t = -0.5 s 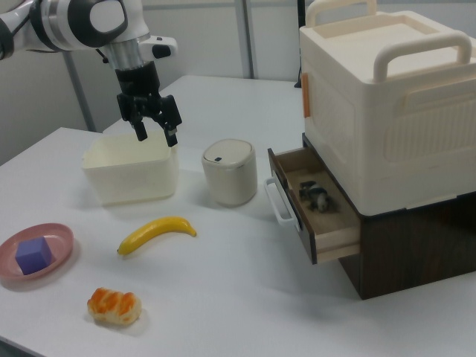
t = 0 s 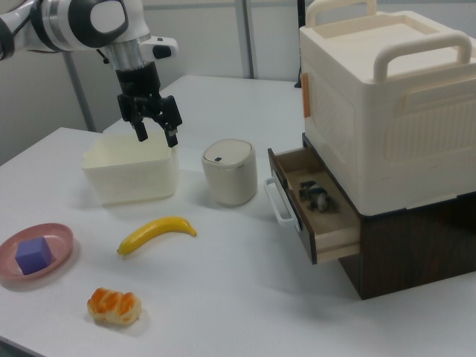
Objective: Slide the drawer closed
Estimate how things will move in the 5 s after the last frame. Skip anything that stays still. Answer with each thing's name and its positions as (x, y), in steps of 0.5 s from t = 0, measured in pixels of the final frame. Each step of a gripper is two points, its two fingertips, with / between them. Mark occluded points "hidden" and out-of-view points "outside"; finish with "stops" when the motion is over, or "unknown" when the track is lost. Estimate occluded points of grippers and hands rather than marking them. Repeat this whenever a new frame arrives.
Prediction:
wooden drawer with white handle: (312, 203) (312, 203) (312, 203) (312, 203) (312, 203) (312, 203) (318, 201) (326, 199) (334, 197) (338, 195) (339, 195)
black robot gripper: (143, 138)/(173, 144) (149, 143)/(168, 146) (156, 147)/(163, 147) (178, 164)/(183, 163) (206, 185)/(211, 184) (233, 205)/(238, 205) (257, 213)/(262, 212) (281, 218)/(285, 217) (301, 222)/(305, 221) (313, 223)/(317, 222) (282, 203)/(287, 203)

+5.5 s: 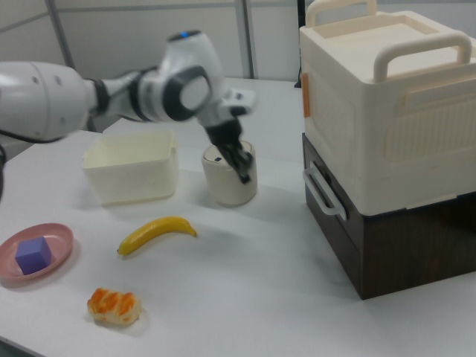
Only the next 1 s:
black robot gripper: (242, 178)/(248, 181) (199, 162)/(213, 165) (156, 145)/(179, 149)

